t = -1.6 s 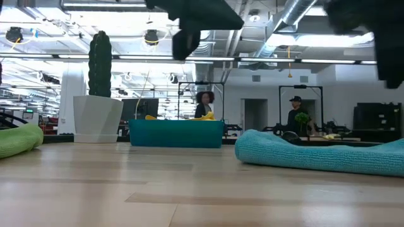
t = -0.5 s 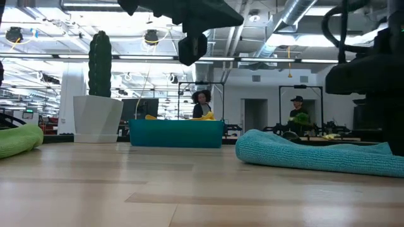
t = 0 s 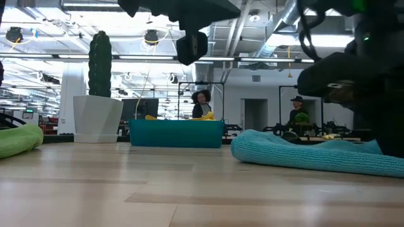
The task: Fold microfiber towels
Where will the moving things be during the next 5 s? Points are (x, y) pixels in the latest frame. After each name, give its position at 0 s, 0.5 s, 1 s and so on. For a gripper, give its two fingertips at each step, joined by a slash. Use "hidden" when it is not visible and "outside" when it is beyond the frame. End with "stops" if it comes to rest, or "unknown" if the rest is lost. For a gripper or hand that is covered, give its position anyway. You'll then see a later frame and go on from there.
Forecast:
light blue microfiber towel: (327, 155) (279, 122) (230, 88) (188, 72) (155, 81) (178, 109) (186, 115) stops
robot's left gripper: (239, 14)/(239, 14) outside outside outside outside outside outside outside outside (90, 27)/(90, 27) outside
robot's right gripper: (392, 183)/(402, 184) (290, 133)/(292, 134) (241, 67)/(242, 68) (206, 50)/(207, 51) (173, 61)/(173, 62) (199, 104)/(200, 105) (206, 103)/(211, 107) (212, 95)/(220, 99) (193, 88)/(199, 92) (203, 72)/(208, 77) outside

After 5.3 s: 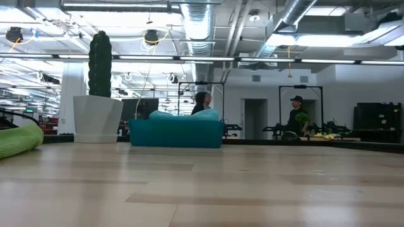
green microfiber towel: (10, 141) (9, 140) (9, 140) (9, 140) (136, 126) (263, 112) (245, 117) (228, 123) (223, 124) (222, 125) (228, 107)
robot's left gripper: outside outside outside outside (206, 64)/(206, 64) (227, 32)/(227, 32) (200, 63)/(200, 63) (197, 66)/(197, 66) (194, 68)/(194, 68) (193, 68)/(193, 68) (184, 65)/(184, 65)
robot's right gripper: outside outside outside outside outside outside (290, 48)/(308, 55) (256, 107)/(270, 111) (256, 144)/(268, 141) (264, 149)/(272, 146) (273, 100)/(273, 100)

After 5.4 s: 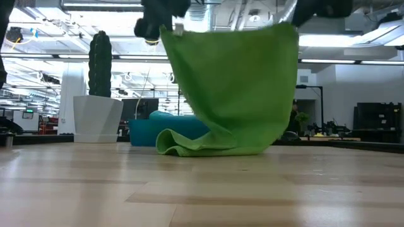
green microfiber towel: (234, 88) (226, 64) (215, 55) (165, 91) (156, 91) (147, 91) (142, 91) stops
robot's left gripper: (169, 32)/(169, 32) (174, 4)/(174, 4) outside outside outside outside outside stops
robot's right gripper: (295, 26)/(295, 26) outside outside outside (212, 13)/(223, 21) (203, 15)/(214, 26) (192, 45)/(196, 54) (191, 68)/(194, 79) (186, 93)/(185, 102) (178, 100)/(177, 106) (185, 97)/(184, 102)

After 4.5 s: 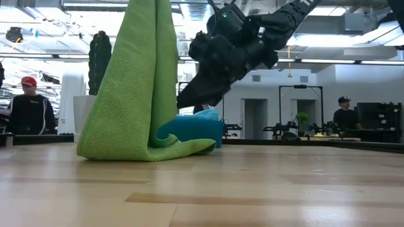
green microfiber towel: (139, 91) (140, 91) (139, 91) (139, 91) (141, 90) (142, 90) (180, 77) (226, 69) (227, 66) (226, 88) (225, 107)
robot's left gripper: outside outside outside outside outside outside outside outside outside outside (71, 55)/(71, 55)
robot's right gripper: (178, 100)/(177, 106) (185, 97)/(184, 102) (182, 87)/(178, 95) (178, 103)/(172, 110) (173, 99)/(170, 102) (187, 94)/(187, 94) (237, 31)/(237, 31) outside outside outside (369, 14)/(369, 14)

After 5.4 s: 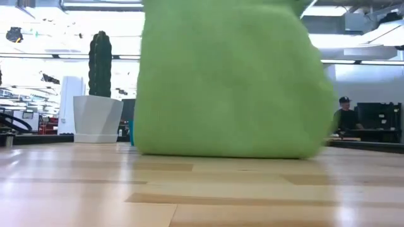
green microfiber towel: (230, 79) (218, 47) (236, 71) (216, 109) (259, 69) (279, 72) (291, 88) (313, 93) (322, 94) stops
robot's left gripper: outside outside outside outside outside outside (210, 40)/(216, 28) (256, 121)/(271, 115) (275, 112)/(287, 109) (244, 116)/(250, 117) (277, 117)/(288, 118)

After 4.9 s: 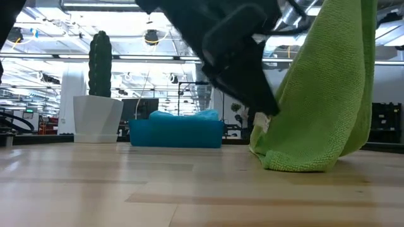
green microfiber towel: (324, 93) (309, 88) (294, 83) (269, 74) (244, 60) (237, 57) (225, 57) (228, 51) (225, 55) (223, 61) (226, 61)
robot's left gripper: (269, 112)/(278, 112) (276, 134)/(287, 139) (280, 132)/(280, 132) (203, 34)/(203, 34) outside outside outside outside outside outside outside

